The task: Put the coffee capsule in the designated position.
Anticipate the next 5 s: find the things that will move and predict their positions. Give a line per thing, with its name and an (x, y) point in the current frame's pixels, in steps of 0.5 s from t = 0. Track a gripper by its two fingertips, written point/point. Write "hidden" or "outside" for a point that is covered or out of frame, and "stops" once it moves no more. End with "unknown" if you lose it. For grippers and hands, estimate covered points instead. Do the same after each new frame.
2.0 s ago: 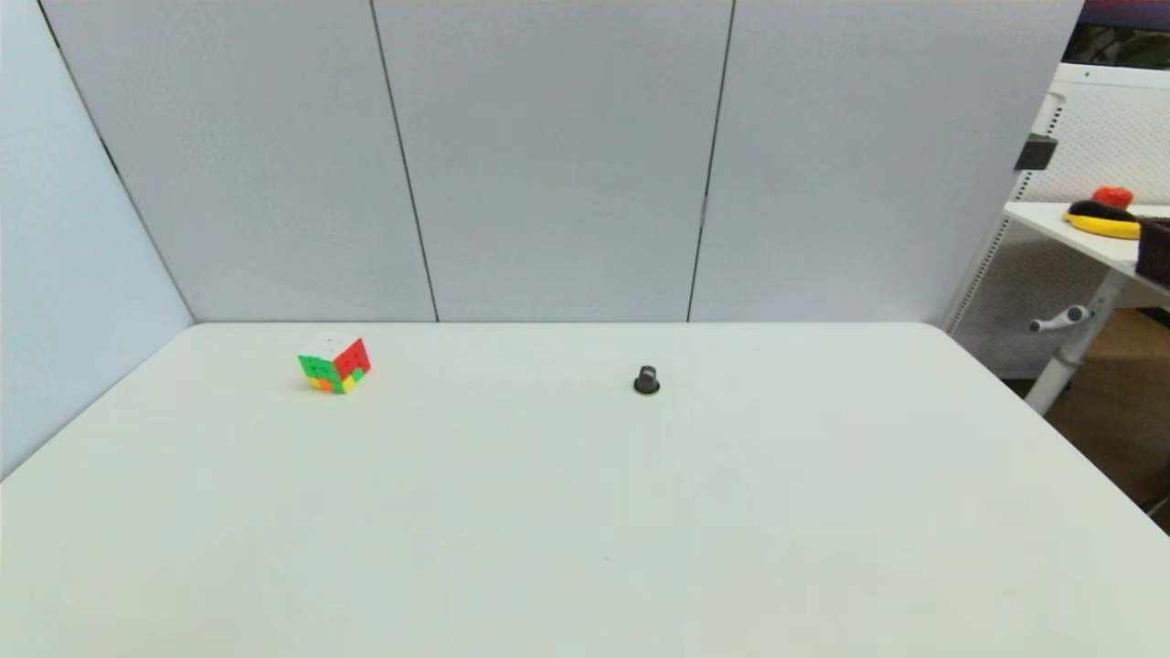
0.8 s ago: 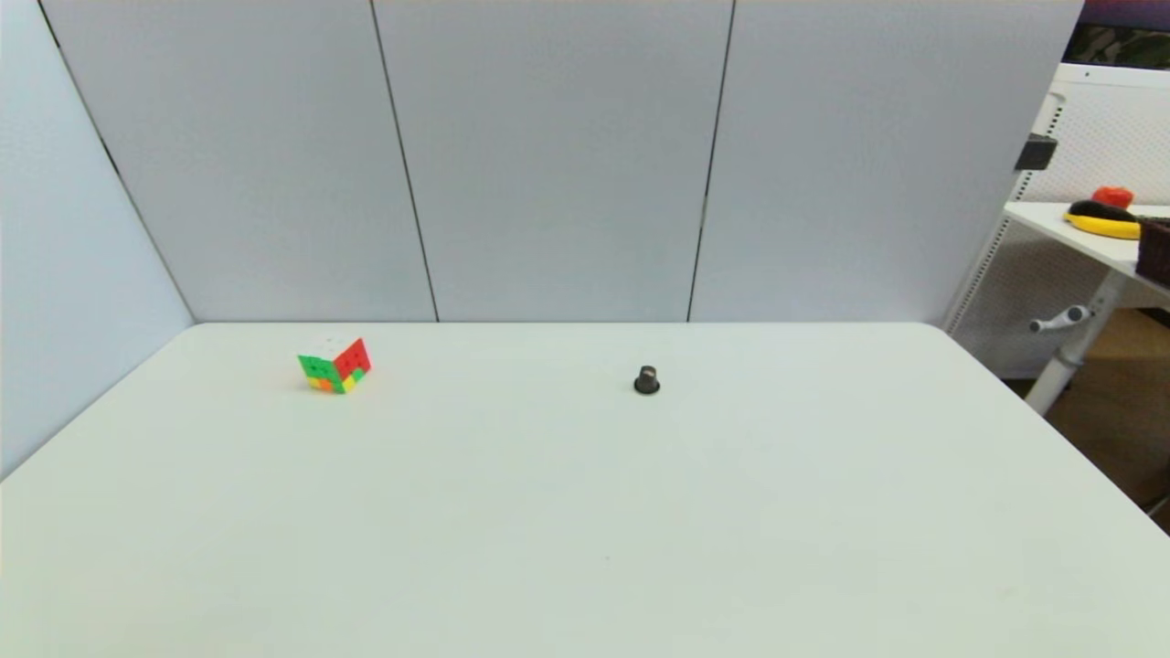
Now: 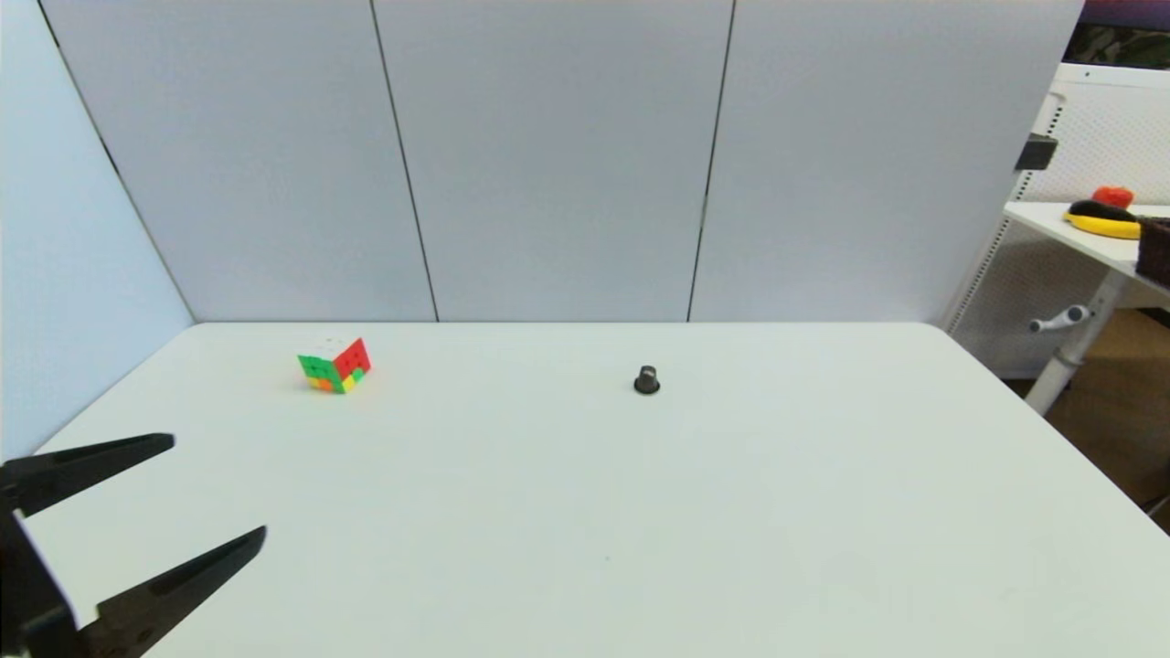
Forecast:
black robot gripper: (174, 439)/(265, 530) (390, 382)/(459, 455) (482, 364)/(547, 423) (543, 355)/(610, 402) (603, 345)/(673, 380) (612, 349)/(680, 384) (620, 352)/(688, 387) stops

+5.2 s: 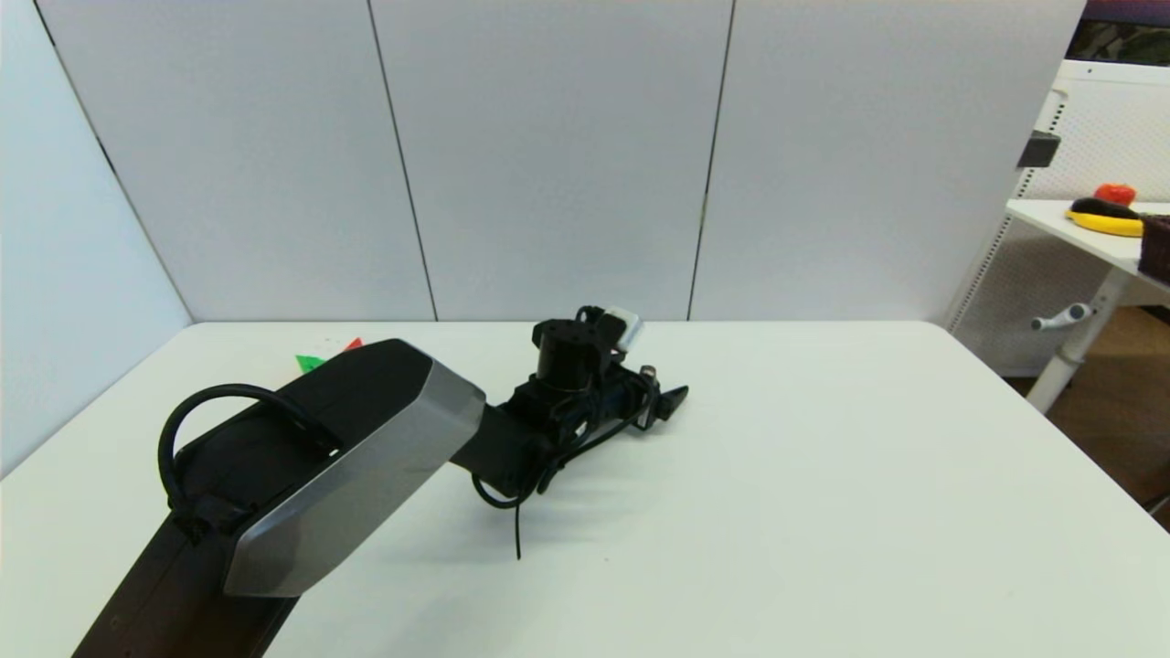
black coffee capsule: (647, 380) (647, 380) (647, 380) (645, 378) hidden hidden hidden hidden hidden hidden (267, 353)
black robot gripper: (625, 353)/(689, 386) (628, 353)/(686, 383) (639, 362)/(672, 378) (630, 354)/(648, 363) (554, 296)/(572, 303) (442, 301)/(462, 307) (331, 307)/(352, 311) (244, 315)/(266, 319) (252, 334)/(274, 337) (248, 336)/(277, 338) (227, 334)/(291, 338)

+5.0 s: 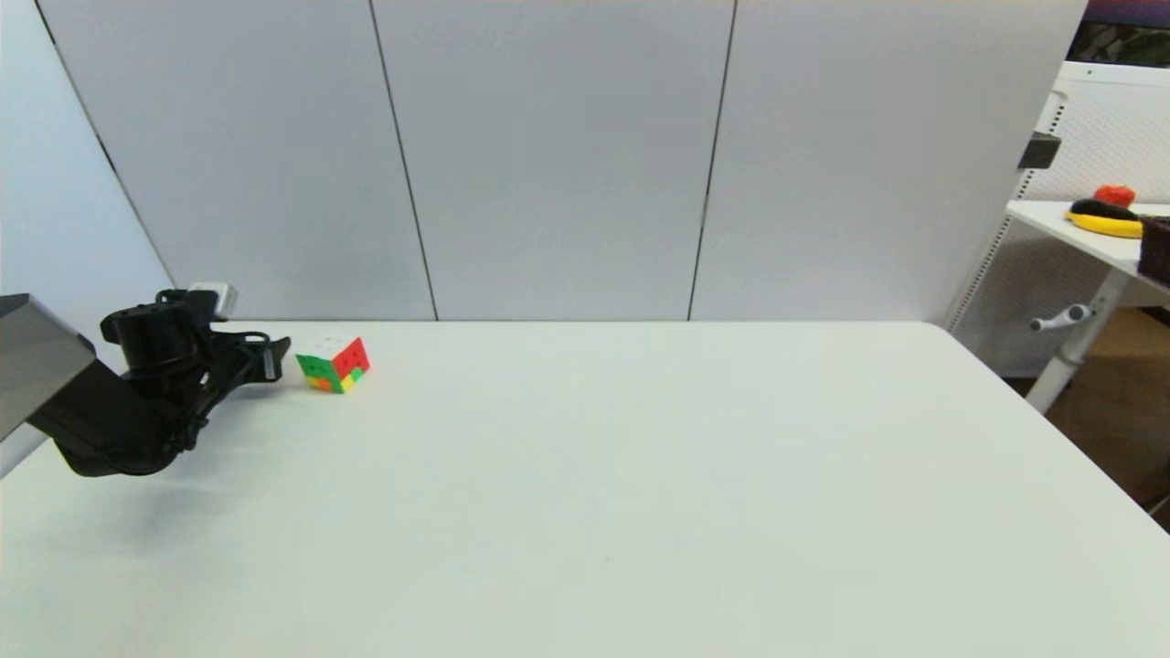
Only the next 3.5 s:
black robot gripper: (227, 334)/(291, 338) (183, 292)/(277, 294) (123, 279)/(238, 292) (45, 395)/(173, 423) (80, 616)/(192, 656) outside outside outside

